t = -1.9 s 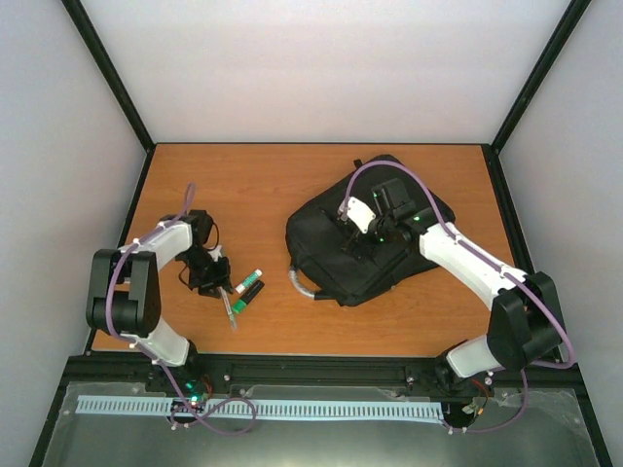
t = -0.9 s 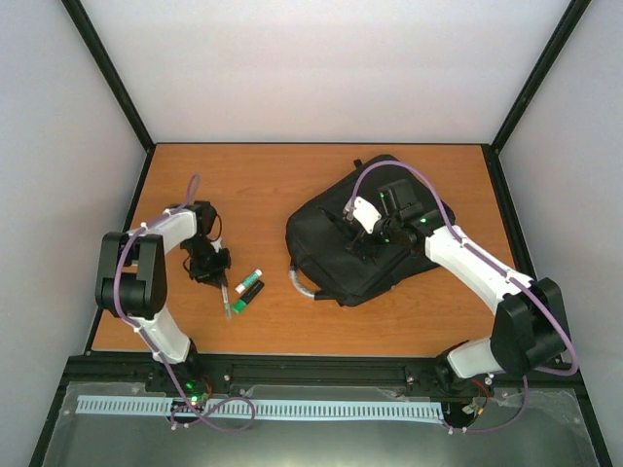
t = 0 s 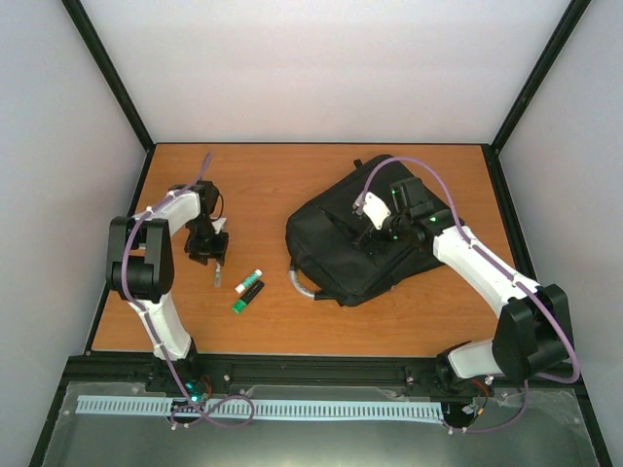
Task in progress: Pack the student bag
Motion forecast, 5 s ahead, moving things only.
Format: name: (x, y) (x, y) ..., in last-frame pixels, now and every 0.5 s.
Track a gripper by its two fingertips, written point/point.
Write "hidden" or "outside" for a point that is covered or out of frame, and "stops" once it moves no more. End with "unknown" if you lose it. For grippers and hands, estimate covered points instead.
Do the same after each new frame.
white pen with clear cap: (219, 263) (219, 263) (219, 263) (227, 248) (228, 242) (232, 226) (265, 222) (295, 230) (308, 236) (326, 239) (335, 231)
robot's left gripper: (207, 264)/(222, 265) (213, 272)/(224, 274) (217, 276)/(222, 277) (221, 253)/(230, 256) (219, 255)/(224, 257) (223, 246)/(227, 247) (259, 230)/(262, 231) (288, 244)/(291, 245) (303, 252)/(306, 254) (318, 253)/(320, 255) (329, 242)/(332, 243)
robot's right gripper: (353, 245)/(373, 217) (351, 245)/(371, 218) (352, 244)/(372, 217) (353, 244)/(374, 217) (354, 244)/(375, 218) (360, 241)/(380, 214) (361, 234)/(380, 208) (355, 237)/(371, 214) (357, 226)/(365, 216) (359, 218)/(360, 218) (356, 220)/(357, 219)

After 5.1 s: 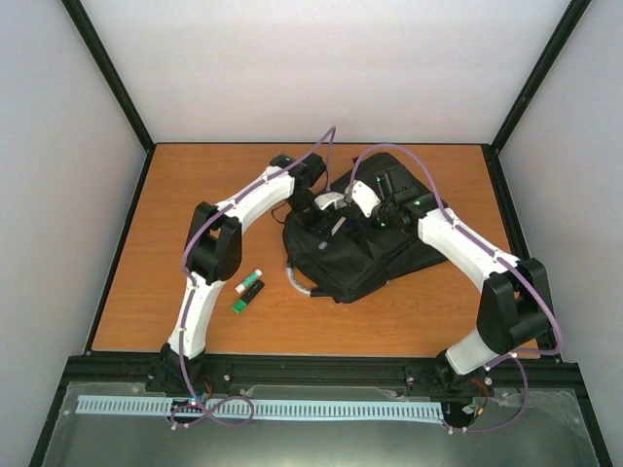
robot's left gripper: (327, 240)/(330, 242) (331, 233)/(337, 238) (308, 242)/(317, 249) (304, 255)/(311, 260) (321, 238)/(324, 240) (337, 229)/(340, 230) (327, 226)/(338, 233) (269, 229)/(290, 232) (289, 240)/(297, 239) (295, 233)/(295, 233) (293, 232)/(293, 232)
robot's right gripper: (355, 221)/(356, 221) (355, 223)/(355, 222) (354, 225)/(354, 224) (354, 226)/(355, 225) (357, 226)/(357, 225) (357, 226)/(357, 226) (356, 231)/(358, 227) (344, 240)/(362, 211) (325, 235)/(342, 204) (337, 222)/(357, 193) (345, 219)/(367, 191)

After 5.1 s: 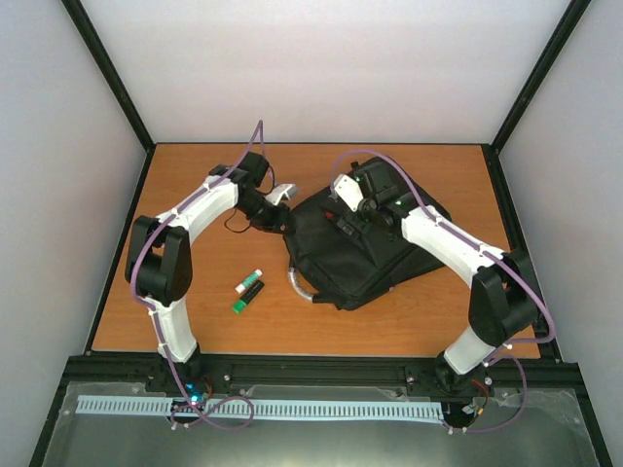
white and green glue stick: (248, 281) (248, 281) (248, 281) (248, 281) (248, 281) (248, 281) (245, 277) (241, 270) (241, 268) (243, 267) (260, 255)
robot's left gripper: (292, 233)/(293, 233) (252, 206)/(280, 219) (227, 212)/(258, 230) (227, 257)/(255, 272) (237, 272)/(251, 281) (238, 277)/(250, 286) (239, 270)/(248, 278) (237, 264)/(249, 276) (227, 275)/(235, 282) (230, 276)/(234, 280) (236, 267)/(240, 271)
robot's right gripper: (342, 222)/(364, 193) (333, 228)/(352, 197) (332, 231)/(350, 201) (331, 240)/(349, 211) (331, 242)/(349, 213) (331, 241)/(349, 212) (332, 242)/(349, 213) (336, 243)/(354, 214) (336, 243)/(354, 214) (337, 242)/(356, 213) (347, 233)/(369, 205)

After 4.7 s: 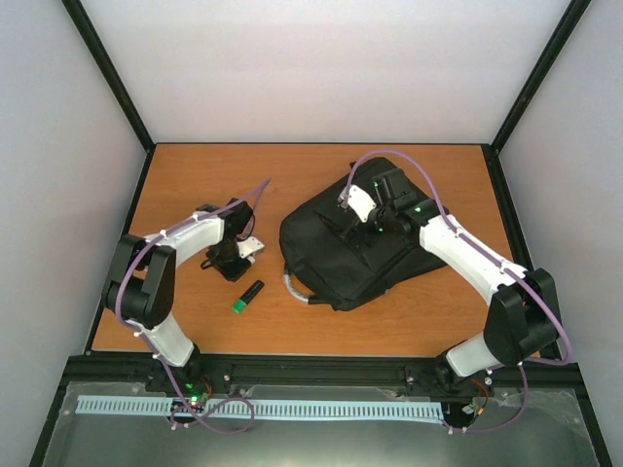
white and green glue stick: (243, 267) (272, 247) (297, 240) (315, 237) (324, 226) (325, 226) (327, 226) (327, 227) (328, 227) (340, 210) hidden
robot's left gripper: (230, 275)/(234, 279) (252, 254)/(256, 258) (291, 258)/(294, 261) (305, 248)/(309, 250) (315, 230)/(318, 232) (315, 229)/(319, 231) (303, 224)/(314, 231) (307, 239)/(310, 241) (315, 240)/(318, 242) (326, 220)/(329, 221) (297, 217)/(310, 221)
robot's right gripper: (340, 239)/(360, 210) (351, 233)/(373, 204) (350, 232)/(369, 208) (350, 232)/(369, 208) (348, 232)/(364, 211) (343, 232)/(355, 216) (346, 219)/(347, 219) (344, 218)/(345, 217) (344, 219)/(344, 218) (345, 217)/(345, 216) (327, 225)/(348, 197)

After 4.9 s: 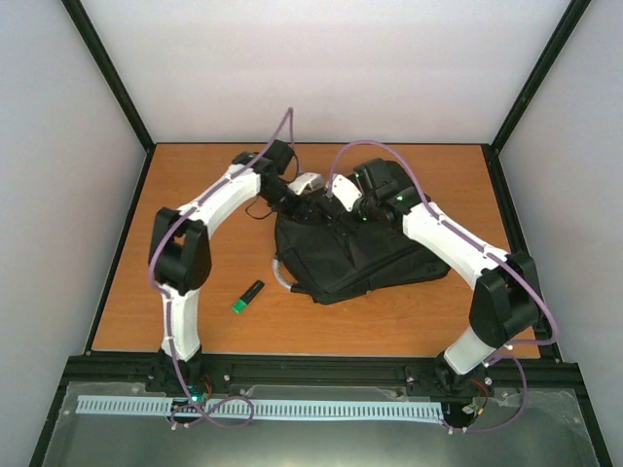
robot's left gripper: (307, 220)/(318, 223) (264, 231)/(288, 231) (289, 229)/(289, 229) (291, 216)/(292, 216) (286, 228)/(287, 228) (260, 226)/(286, 234) (221, 202)/(252, 223) (221, 250)/(243, 258) (240, 267)/(255, 283) (246, 284)/(258, 300) (248, 285)/(254, 294)
robot's right gripper: (330, 227)/(349, 200) (322, 224)/(342, 196) (330, 211)/(351, 186) (341, 202)/(364, 177) (335, 221)/(353, 193) (332, 232)/(348, 201) (336, 242)/(351, 210) stops

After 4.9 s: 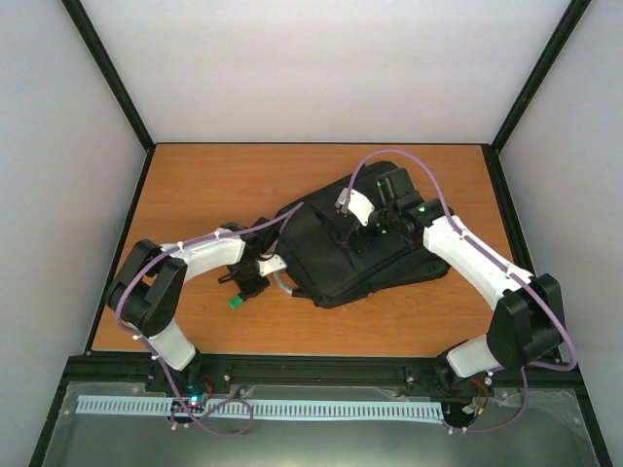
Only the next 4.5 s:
black highlighter with green cap: (246, 294) (239, 270) (236, 261) (237, 260) (241, 253) (257, 232) (291, 243) (299, 238) (313, 227) (325, 219)
robot's left gripper: (248, 286)/(255, 295) (237, 260)/(245, 265) (228, 260)/(244, 267) (224, 273)/(238, 280) (229, 271)/(236, 274) (246, 243)/(252, 248) (279, 253)/(283, 258) (286, 248)/(291, 252) (306, 235)/(311, 240) (319, 225)/(327, 233)
robot's right gripper: (338, 245)/(353, 214) (338, 245)/(353, 214) (340, 246)/(355, 215) (340, 246)/(355, 216) (341, 246)/(357, 216) (358, 225)/(382, 203) (393, 207)/(426, 194) (404, 210)/(436, 200) (408, 211)/(439, 202) (405, 219)/(435, 211)

